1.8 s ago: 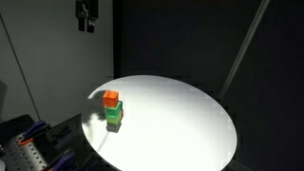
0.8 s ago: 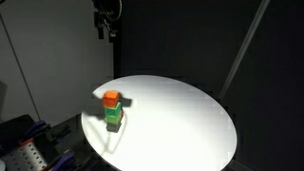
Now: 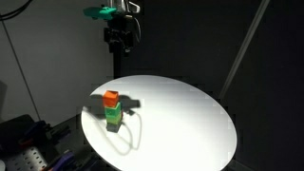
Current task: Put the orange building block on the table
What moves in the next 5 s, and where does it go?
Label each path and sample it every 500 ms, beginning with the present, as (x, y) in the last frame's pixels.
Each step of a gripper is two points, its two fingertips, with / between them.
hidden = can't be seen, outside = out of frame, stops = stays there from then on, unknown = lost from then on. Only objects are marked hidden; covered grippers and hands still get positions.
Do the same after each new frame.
gripper: (125, 58)/(112, 53) (127, 61)/(114, 57) (124, 65)/(111, 61) (122, 68)/(108, 65) (122, 69)/(109, 65) (123, 72)/(109, 68) (120, 79)/(105, 73) (118, 88)/(103, 81) (116, 94)/(101, 86) (112, 96)/(96, 90) (112, 95)/(94, 90)

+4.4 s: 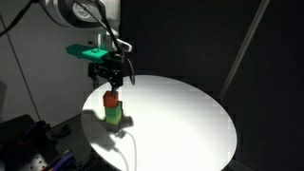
gripper: (113, 96)/(97, 89) (112, 96)/(94, 90) (115, 93)/(96, 90) (120, 94)/(100, 91) (120, 97)/(101, 94) (120, 96)/(100, 93) (119, 97)/(100, 95) (118, 99)/(99, 96) (119, 99)/(100, 97) (120, 99)/(101, 97) (117, 102)/(104, 100)

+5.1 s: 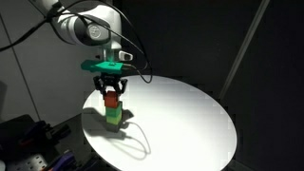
orange block: (112, 99) (113, 97) (119, 91) (125, 90) (130, 94) (132, 99) (134, 104) (135, 108) (137, 112) stops
gripper: (117, 101)/(106, 100) (119, 99)/(108, 97) (123, 92)/(112, 90) (128, 91)/(119, 88) (133, 96)/(124, 93) (135, 102)/(126, 99) (137, 106)/(129, 103) (138, 111)/(130, 107) (141, 114)/(132, 110) stops

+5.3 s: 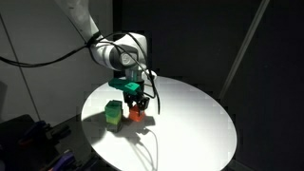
orange block: (137, 114) (138, 116) (138, 119) (139, 122) (139, 124) (139, 124) (139, 124) (138, 126) stops
gripper: (140, 116)/(132, 112) (141, 118)/(132, 114) (142, 121)/(133, 117) (143, 124)/(135, 120) (142, 127)/(135, 122) (143, 126)/(135, 122) (143, 126)/(135, 122) (142, 128)/(133, 122) (145, 127)/(132, 119) (145, 121)/(132, 114) (144, 112)/(131, 105)

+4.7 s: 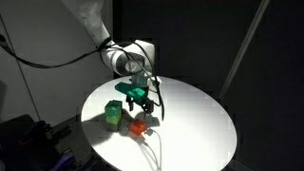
gripper: (145, 118)/(132, 111) (144, 108)/(131, 102) (140, 100)/(127, 94) (133, 95)/(120, 90) (128, 91)/(116, 86) (128, 91)/(115, 86) (128, 89)/(116, 85) (129, 83)/(116, 79) (123, 79)/(110, 75) (115, 75)/(101, 71) (108, 68)/(94, 64)

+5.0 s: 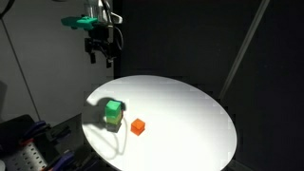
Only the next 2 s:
gripper: (108, 68)/(94, 64) (105, 61)/(91, 56) (101, 59)/(88, 54) stops

